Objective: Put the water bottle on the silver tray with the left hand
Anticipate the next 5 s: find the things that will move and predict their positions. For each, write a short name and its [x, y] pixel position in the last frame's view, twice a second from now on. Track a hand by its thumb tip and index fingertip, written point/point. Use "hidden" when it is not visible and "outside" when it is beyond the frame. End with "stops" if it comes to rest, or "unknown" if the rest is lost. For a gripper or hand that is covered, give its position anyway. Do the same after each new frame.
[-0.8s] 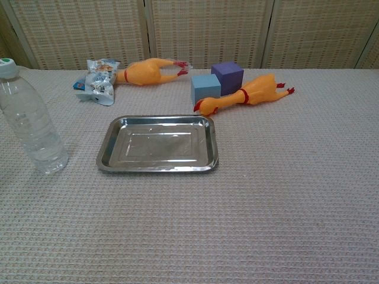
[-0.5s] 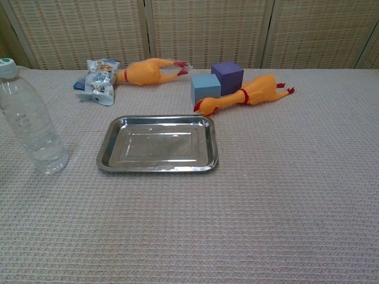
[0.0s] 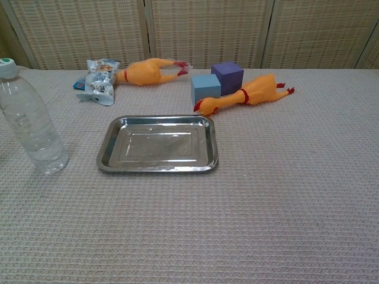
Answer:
clear plastic water bottle: [30, 118] [30, 118] [37, 117] [37, 116] [27, 98] [26, 79] [34, 69] [31, 86] [9, 101] [26, 98] [42, 82]
left robot hand: outside [18, 149]/[21, 106] [40, 144]/[41, 104] [47, 140]/[50, 106] [39, 118]/[41, 89] [40, 95]/[45, 69] [50, 86]/[58, 59] [45, 107]/[54, 79] outside [46, 121]/[63, 88] [57, 107]/[65, 77]

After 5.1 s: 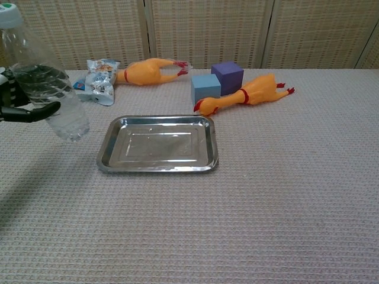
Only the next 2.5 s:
clear plastic water bottle: [44, 79] [108, 95] [131, 108] [139, 109] [135, 109] [131, 109]
left robot hand: [60, 104]/[65, 75] [120, 120]/[122, 91] [140, 132]/[141, 95] [144, 138]/[143, 94] [127, 138]/[128, 92] [115, 137]/[116, 91]

